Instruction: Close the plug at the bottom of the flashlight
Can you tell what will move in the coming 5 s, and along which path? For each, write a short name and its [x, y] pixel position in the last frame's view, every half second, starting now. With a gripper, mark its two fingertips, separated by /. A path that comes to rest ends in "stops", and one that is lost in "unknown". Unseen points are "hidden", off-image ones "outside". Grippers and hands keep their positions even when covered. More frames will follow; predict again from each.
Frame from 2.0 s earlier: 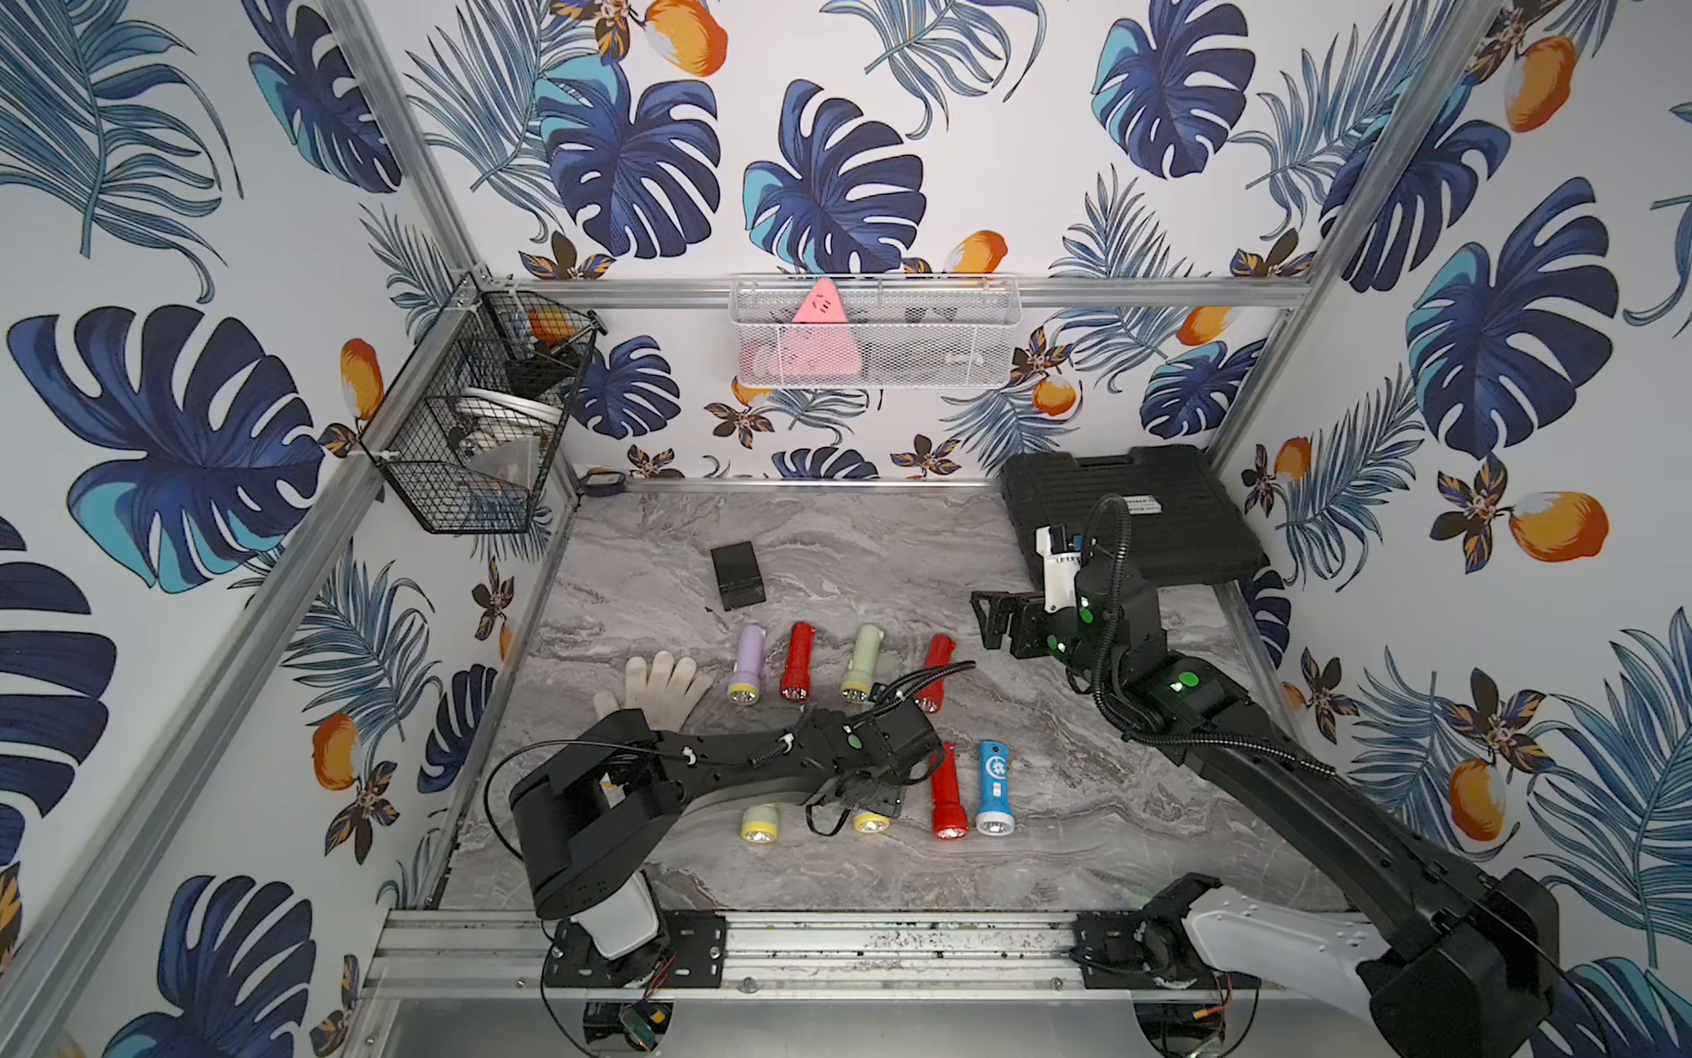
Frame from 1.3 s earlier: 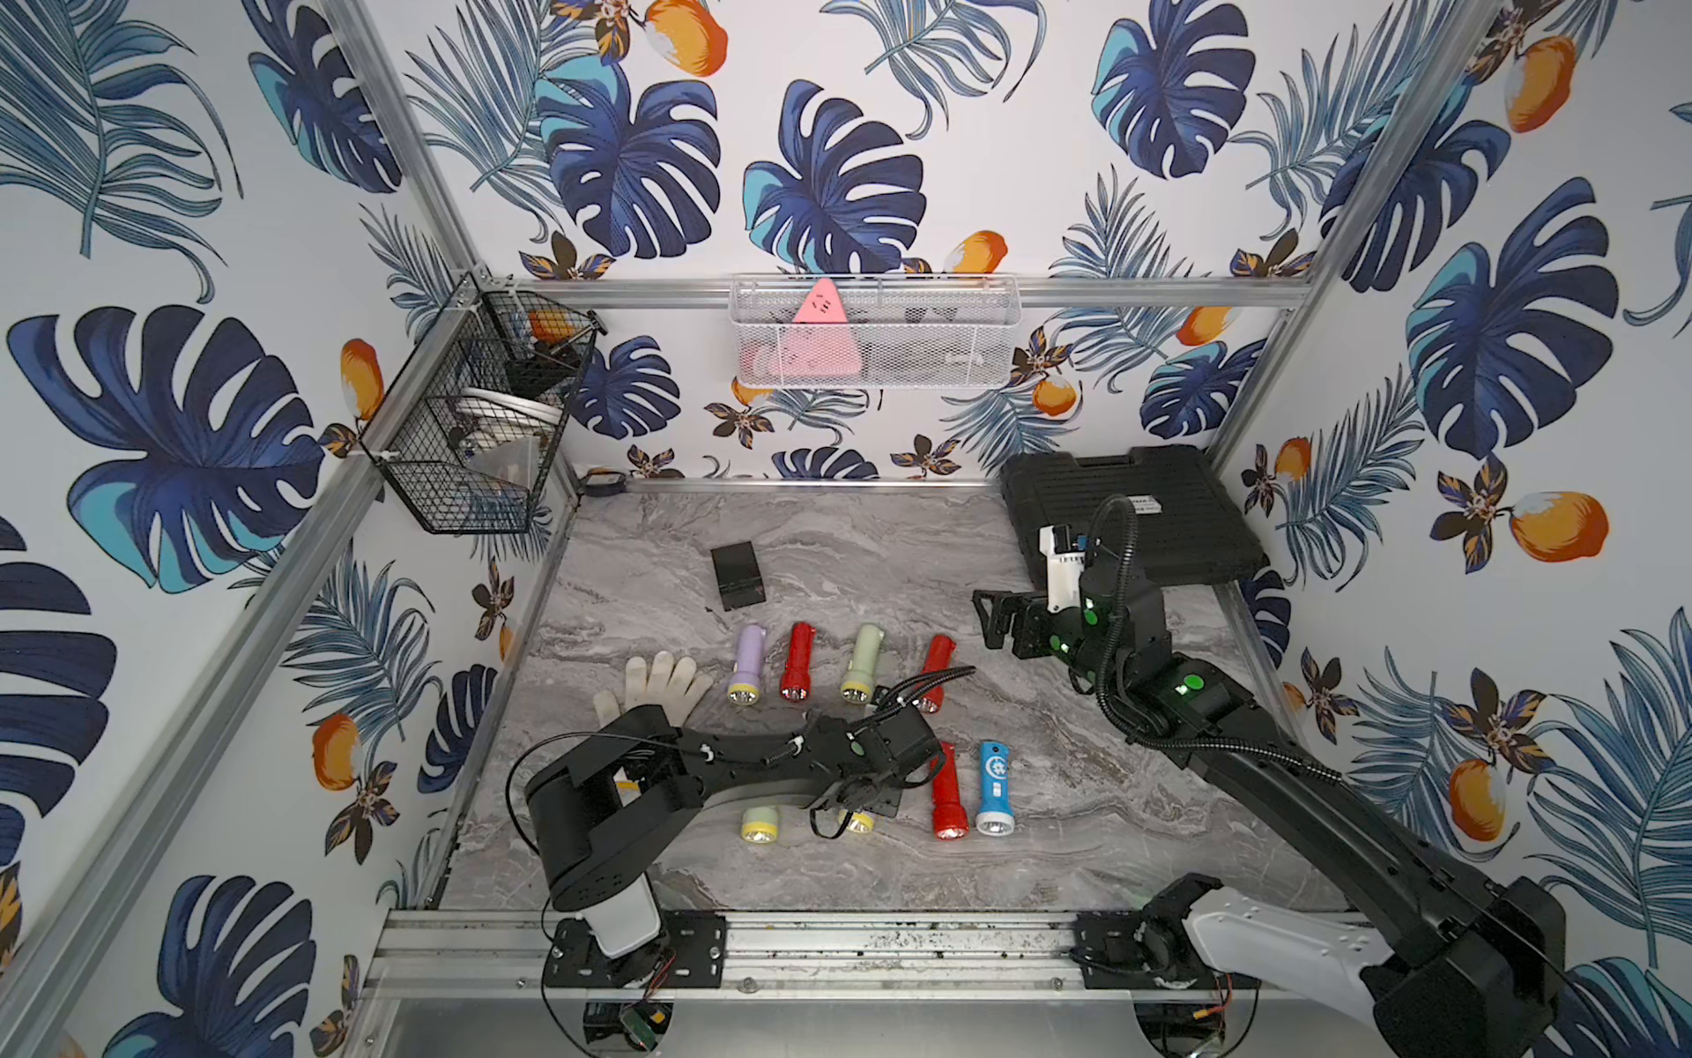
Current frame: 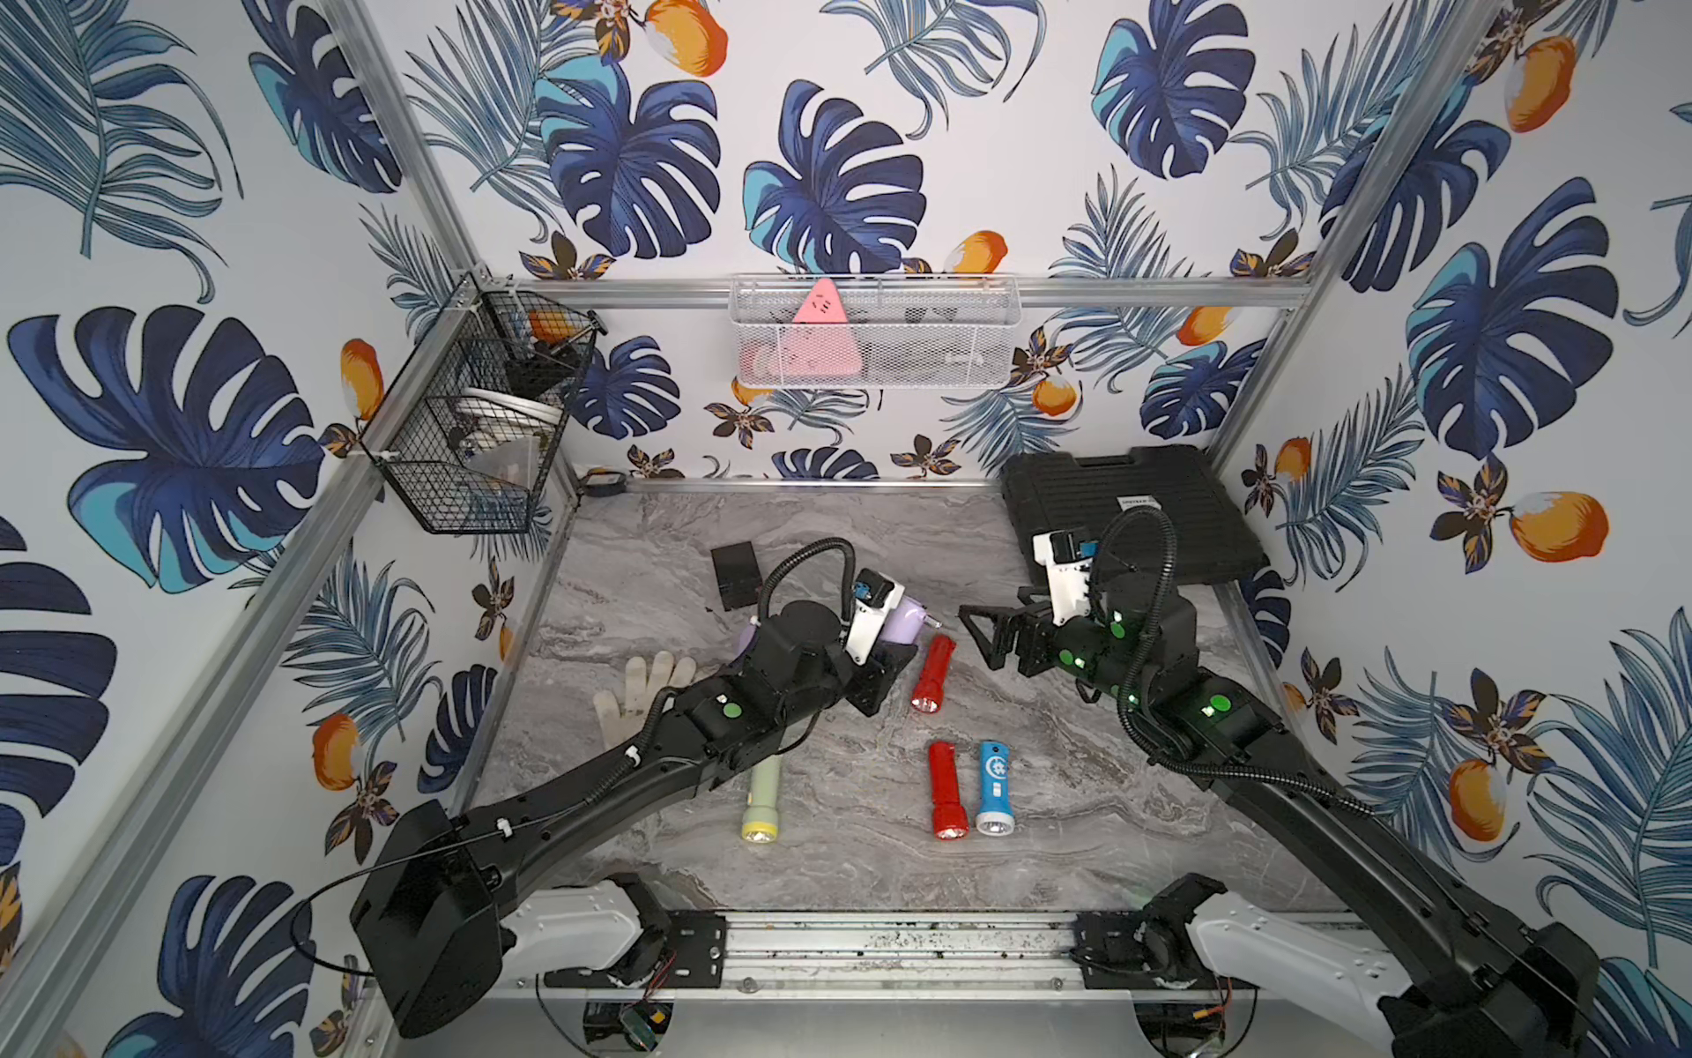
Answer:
purple flashlight with yellow head: [886, 648] [879, 671] [874, 690] [878, 686] [877, 689] stops
robot's left gripper: [894, 634]/[915, 651] [879, 672]/[891, 696] [886, 672]/[892, 698] stops
robot's right gripper: [961, 610]/[1017, 593] [938, 636]/[969, 606] [921, 647]/[931, 615] [904, 645]/[909, 618] [897, 645]/[900, 619] [893, 651]/[896, 627] stops

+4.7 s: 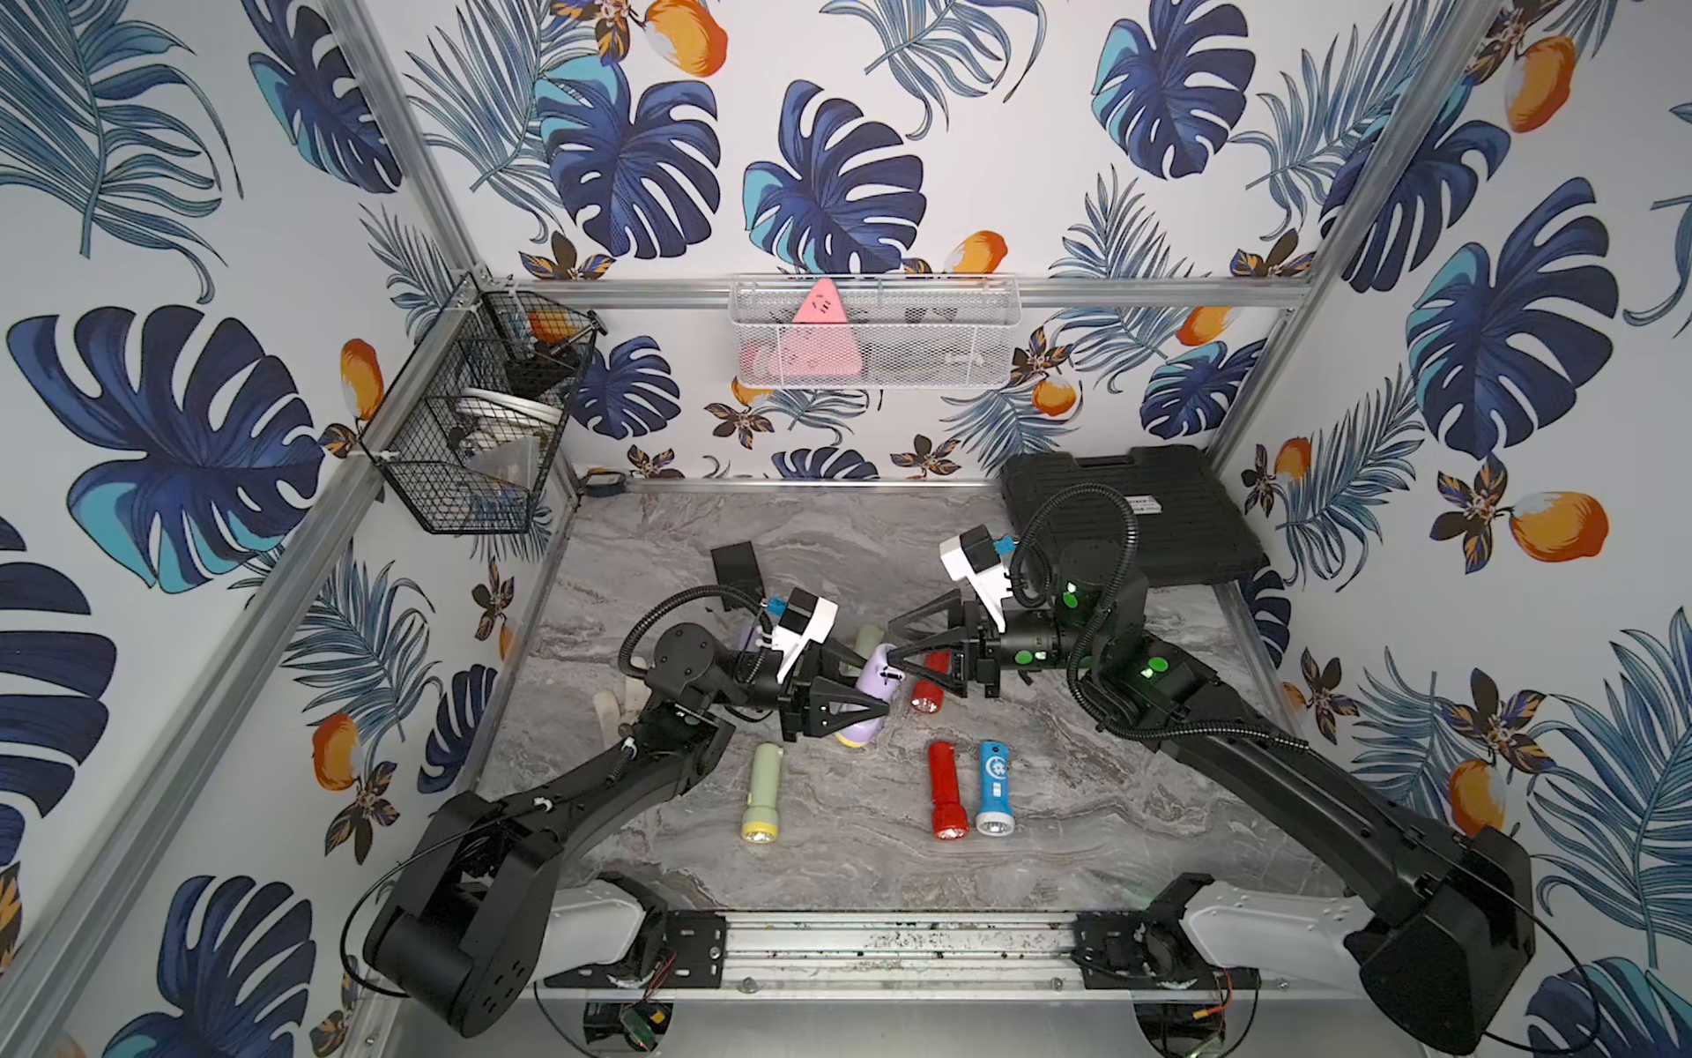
purple flashlight with yellow head: [870, 693] [867, 699] [864, 703] [864, 699] [876, 706] [880, 705] [848, 725] [828, 759] [826, 785] stops
robot's left gripper: [891, 679]/[887, 706] [892, 681]/[888, 707] [885, 686]/[885, 710] [884, 683]/[885, 708] [897, 690]/[897, 720] [905, 700]/[909, 730] [848, 707]/[869, 721] [811, 752]/[837, 756] [813, 779]/[838, 783] [813, 782]/[840, 787] [808, 767]/[849, 774]
robot's right gripper: [887, 661]/[889, 633] [881, 661]/[881, 641] [876, 656]/[876, 649] [880, 648]/[880, 647] [903, 617]/[912, 608] [929, 606]/[975, 590] [997, 597]/[1059, 606] [1009, 598]/[1064, 616] stops

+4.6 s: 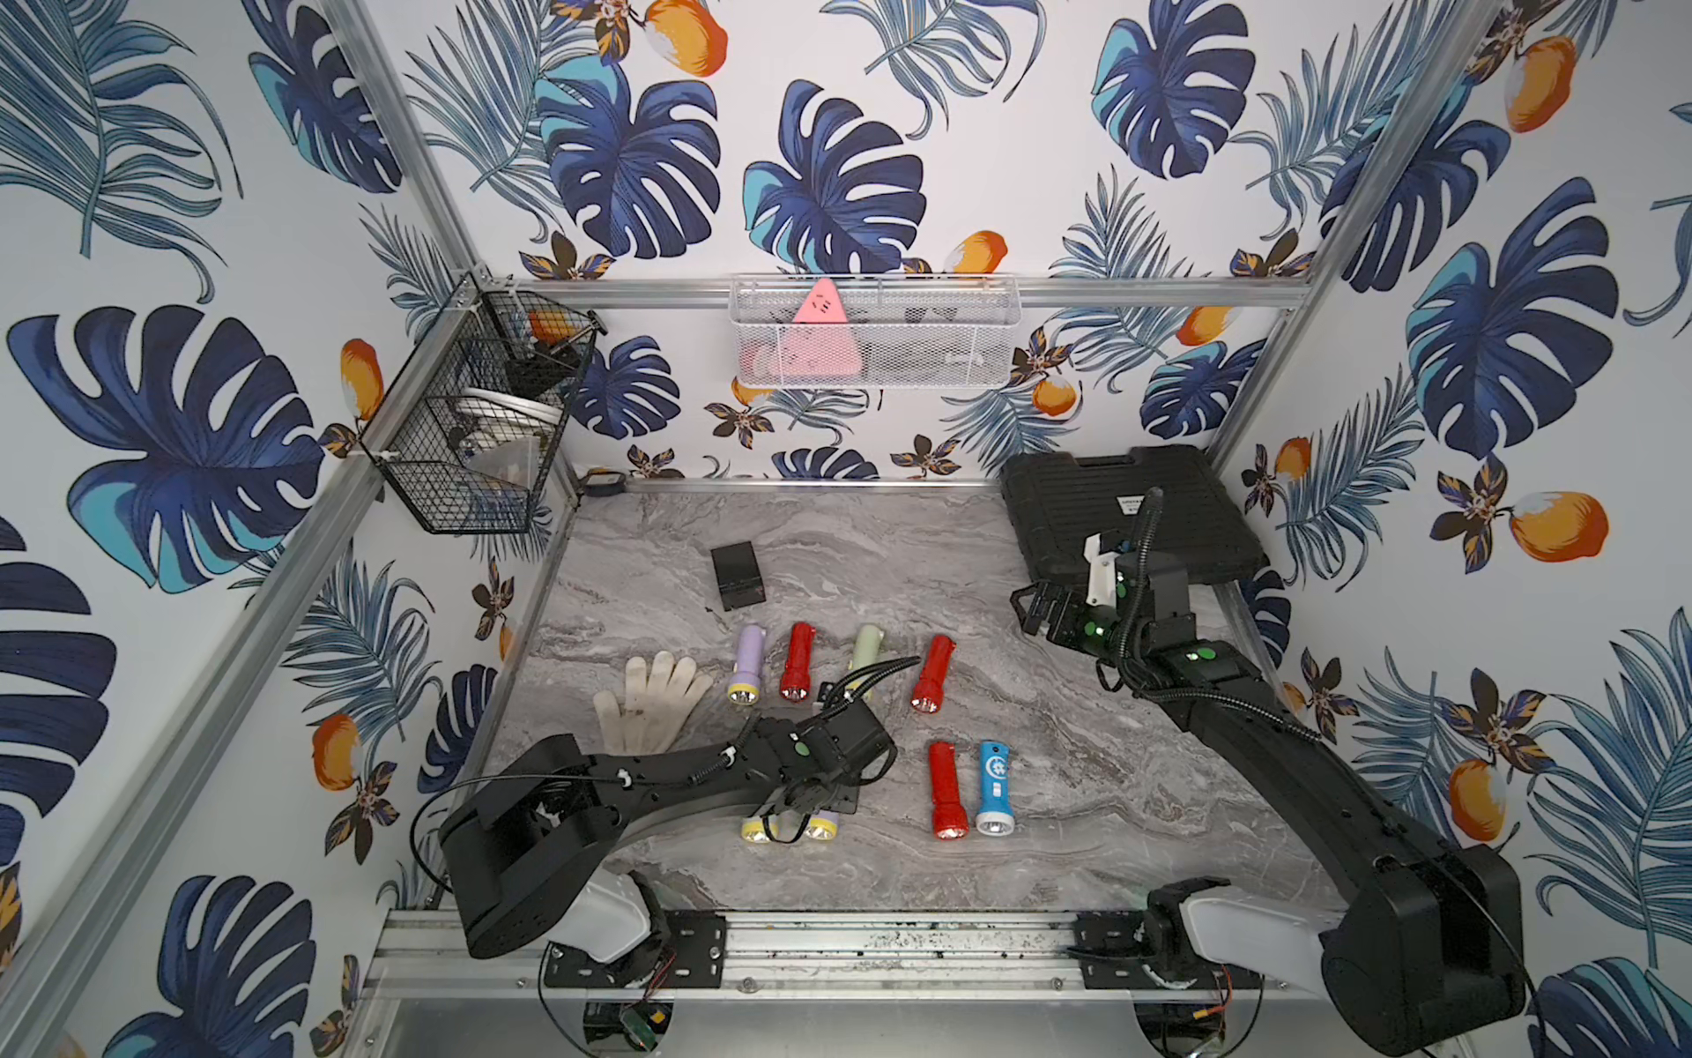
red flashlight: [947, 788] [947, 788] [947, 788] [944, 788] [939, 788] [931, 786] hidden [870, 627] [880, 652] [890, 688] [888, 696]
robot's left gripper: [808, 777]/[847, 784] [817, 751]/[862, 759] [905, 772]/[955, 790] [922, 782]/[970, 803] [918, 782]/[956, 802] [921, 779]/[944, 791] [911, 717]/[936, 727] [878, 627]/[903, 641] [882, 640]/[900, 661] [901, 675]/[908, 702] [904, 680]/[907, 708]
robot's right gripper: [1014, 596]/[1068, 615] [1016, 595]/[1071, 613] [1025, 594]/[1081, 612] [1030, 592]/[1087, 611] [1032, 592]/[1088, 612] [1033, 592]/[1091, 612] [1041, 586]/[1100, 606] [1021, 573]/[1074, 585] [981, 576]/[1009, 569] [920, 641]/[929, 610] [915, 658]/[918, 628]

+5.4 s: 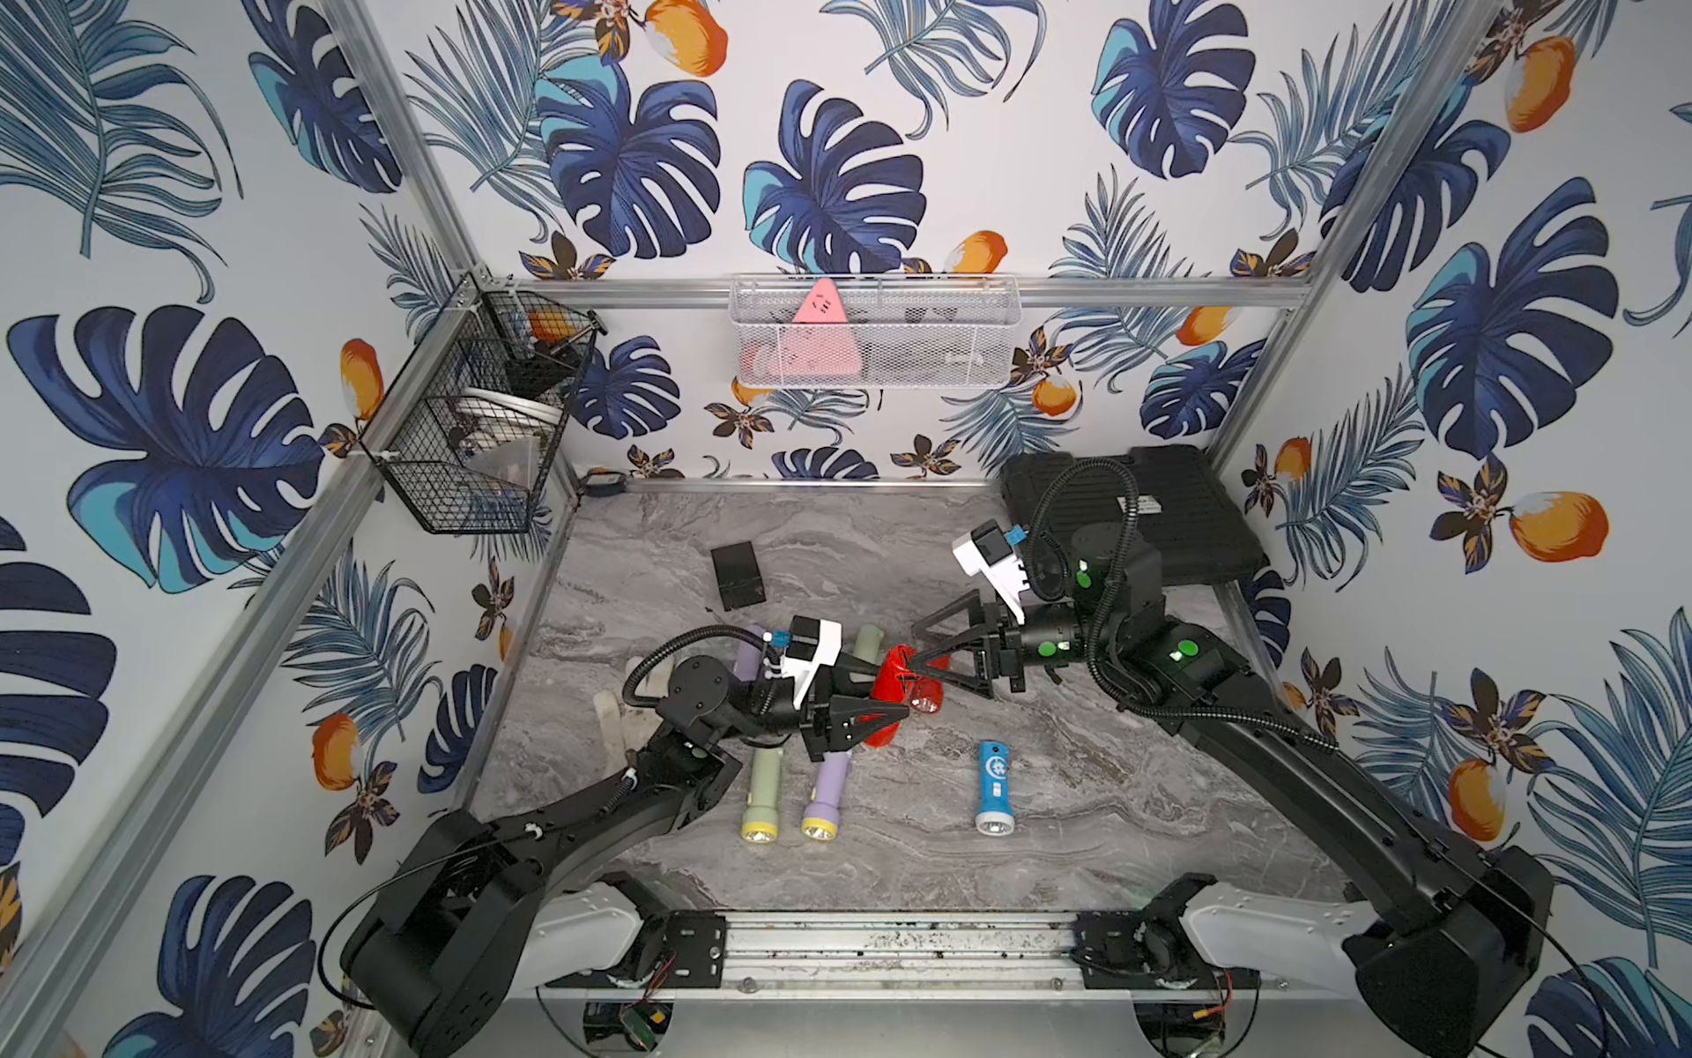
red flashlight: [886, 696] [884, 701] [883, 704] [883, 705] [883, 705] [884, 699] [884, 690] [885, 688] [903, 711] [905, 739] [907, 783]
robot's left gripper: [904, 681]/[906, 709] [905, 685]/[907, 713] [900, 687]/[902, 714] [901, 687]/[902, 714] [900, 689]/[900, 716] [899, 684]/[901, 710] [900, 675]/[900, 703] [900, 671]/[900, 700] [921, 704]/[936, 727] [899, 742]/[923, 754] [892, 775]/[918, 782]
robot's right gripper: [910, 663]/[912, 633] [900, 666]/[900, 644] [896, 665]/[895, 651] [892, 660]/[891, 650] [893, 656]/[893, 650] [894, 643]/[894, 641] [903, 616]/[909, 607] [929, 604]/[957, 586] [1014, 588]/[1080, 596] [1056, 587]/[1116, 614] [1060, 587]/[1117, 615]

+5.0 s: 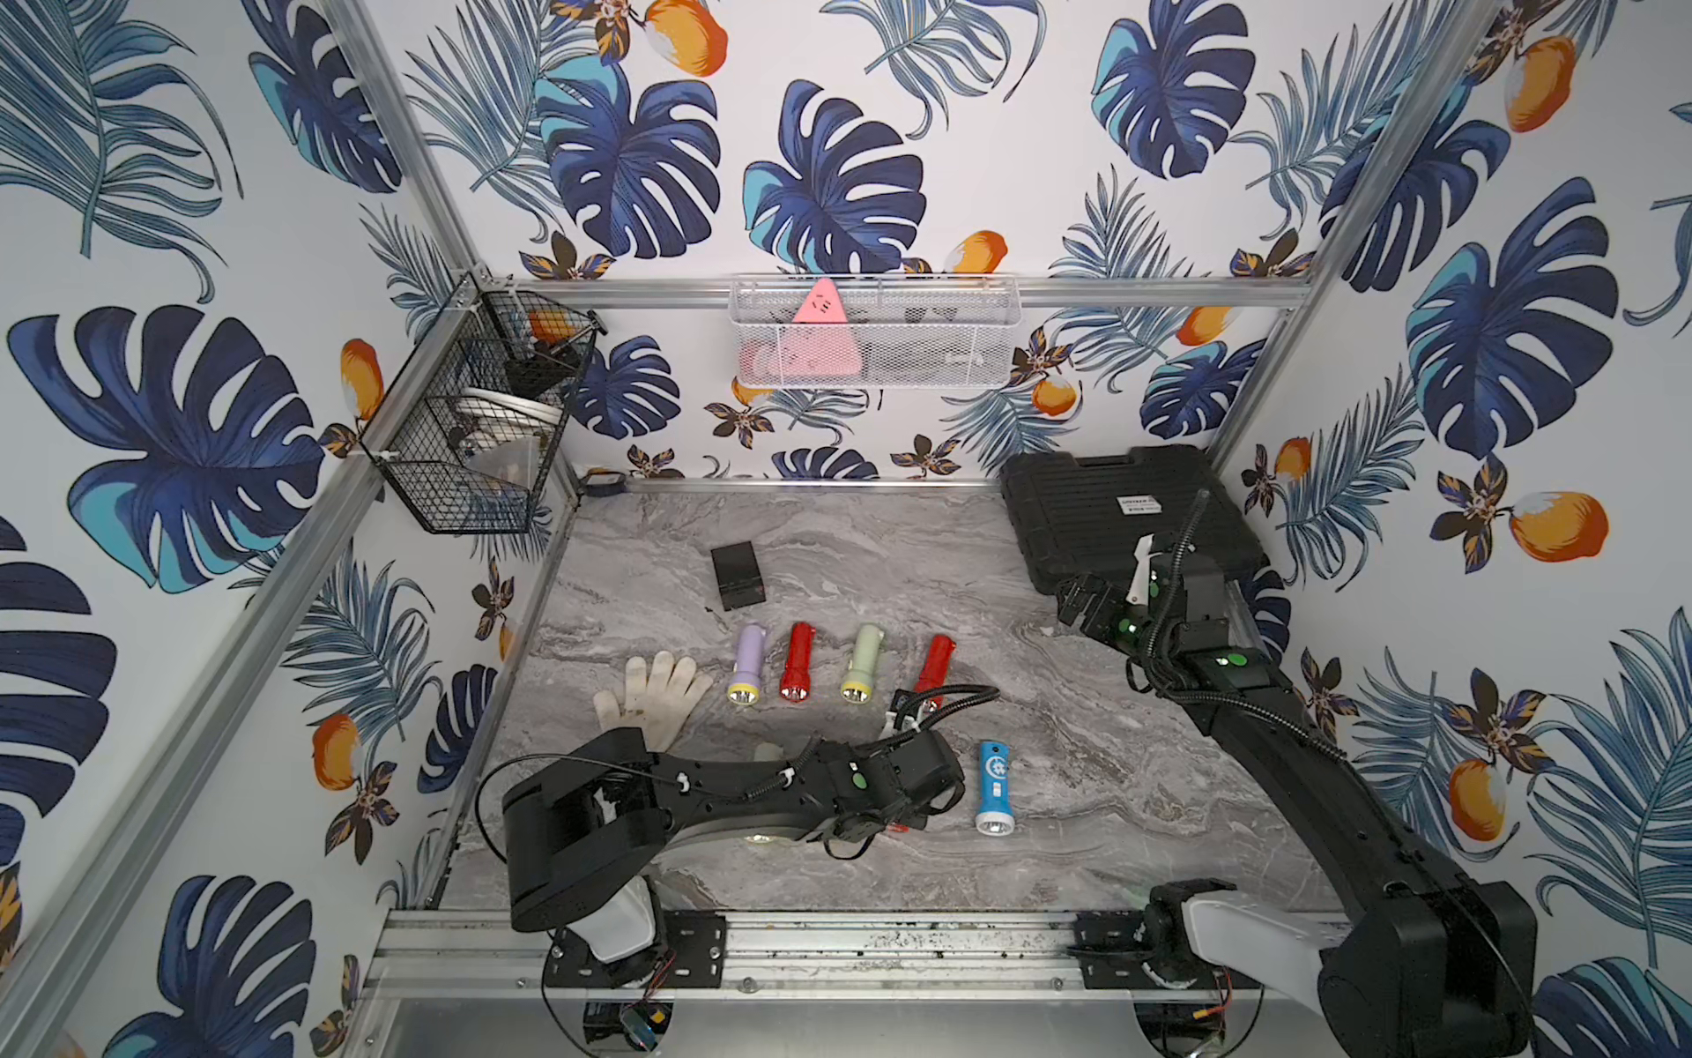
blue flashlight: [994, 788] [994, 788] [994, 788] [994, 788] [994, 788] [993, 786] [991, 783] [999, 762] [949, 717] [906, 694] [893, 705]
robot's left gripper: [892, 777]/[917, 784] [890, 795]/[915, 803] [876, 791]/[929, 808] [923, 752]/[978, 773] [961, 760]/[1012, 786] [973, 768]/[1014, 791] [984, 773]/[1006, 785] [1001, 747]/[1025, 761] [969, 697]/[990, 714] [898, 666]/[916, 684] [903, 674]/[913, 693]
robot's right gripper: [1060, 587]/[1118, 615] [1060, 587]/[1117, 615] [1060, 587]/[1116, 615] [1070, 586]/[1127, 616] [1091, 595]/[1149, 629] [1093, 599]/[1152, 634] [1097, 599]/[1156, 634] [1101, 594]/[1159, 629] [1072, 571]/[1123, 601] [1013, 569]/[1043, 579] [944, 634]/[955, 612]

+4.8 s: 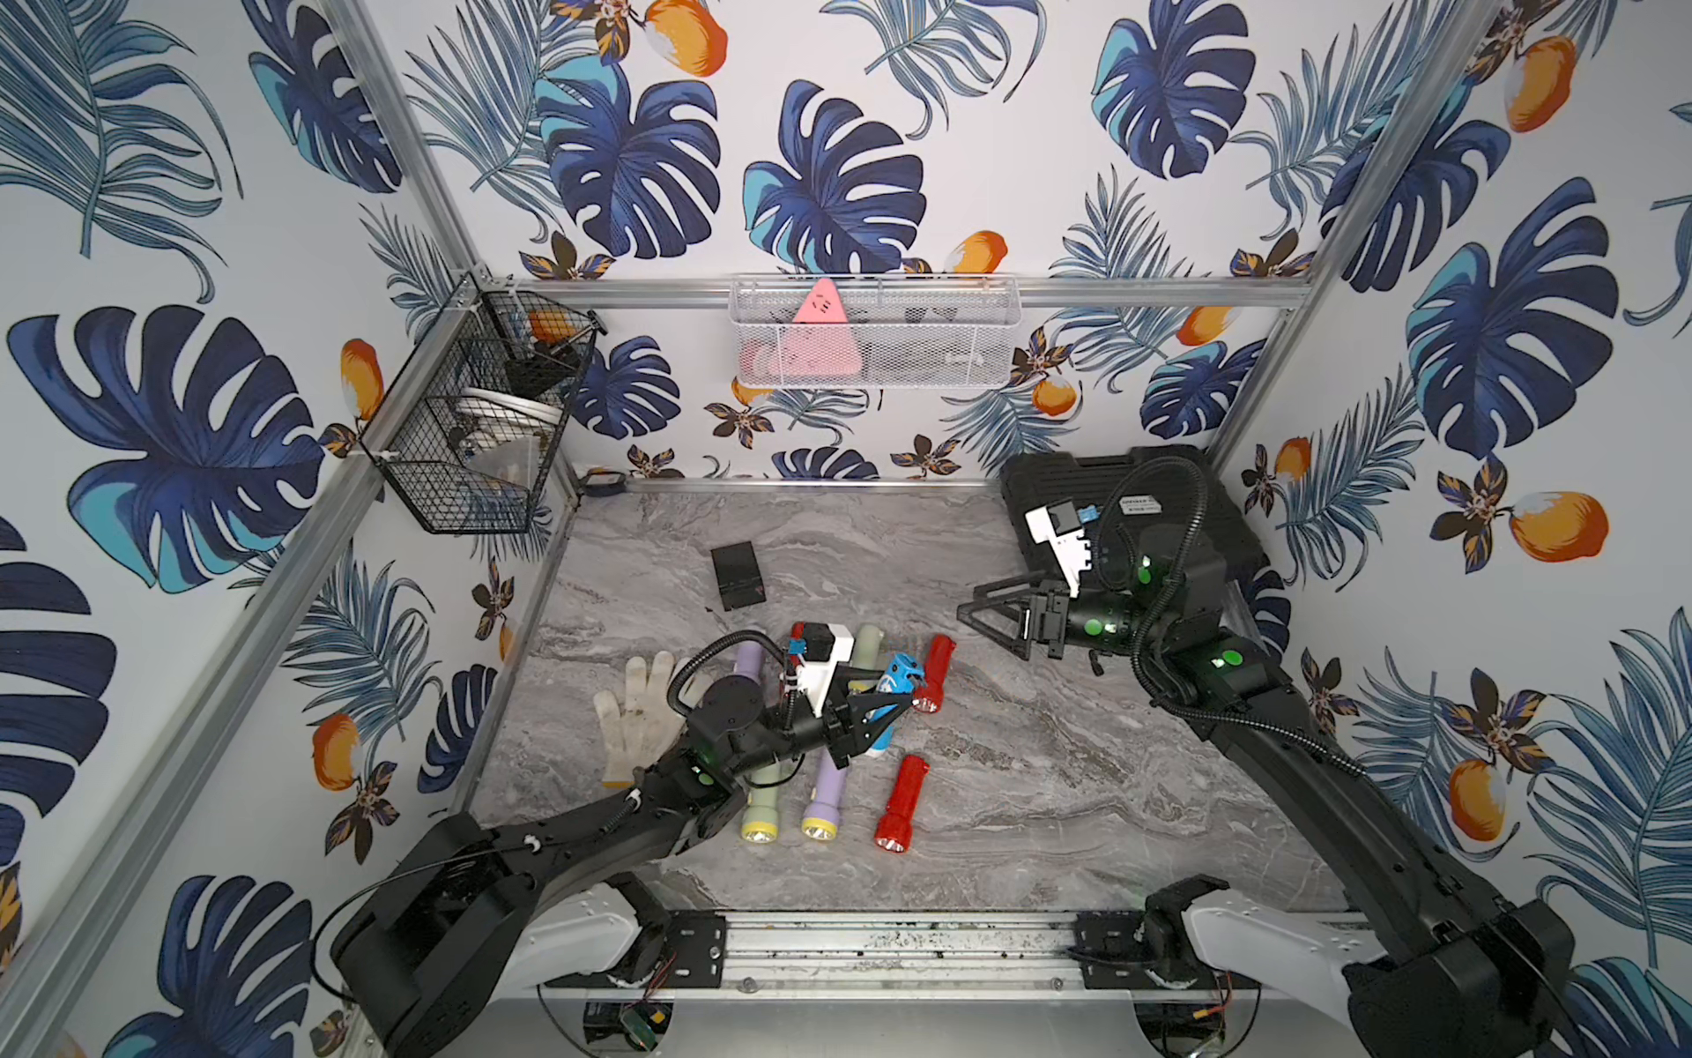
robot's right gripper: [959, 611]/[975, 594] [938, 652]/[945, 629] [926, 677]/[926, 650] [920, 690]/[920, 666] [918, 691]/[918, 671] [910, 687]/[910, 673] [912, 684]/[912, 666] [900, 674]/[900, 665] [897, 669]/[897, 668] [909, 657]/[910, 653] [919, 641]/[926, 629]

